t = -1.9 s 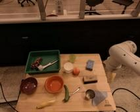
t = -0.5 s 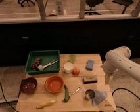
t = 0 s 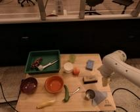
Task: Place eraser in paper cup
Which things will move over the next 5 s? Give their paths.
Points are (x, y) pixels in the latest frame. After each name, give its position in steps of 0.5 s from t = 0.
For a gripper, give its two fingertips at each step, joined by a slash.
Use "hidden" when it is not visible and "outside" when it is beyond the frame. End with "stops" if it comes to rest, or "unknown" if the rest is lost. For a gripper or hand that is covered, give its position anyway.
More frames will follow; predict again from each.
robot's right gripper: (105, 86)/(99, 71) (102, 87)/(96, 72) (101, 87)/(94, 73) (100, 87)/(93, 74) (100, 87)/(92, 74) (99, 87)/(91, 74) (99, 87)/(91, 75) (100, 88)/(91, 75) stops

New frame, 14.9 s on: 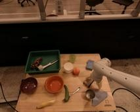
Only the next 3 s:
robot's right gripper: (99, 88)/(87, 80) (100, 88)/(87, 80) (100, 88)/(87, 80) (100, 88)/(87, 80) (100, 88)/(87, 80) (99, 87)/(87, 79) (96, 86)/(88, 80)

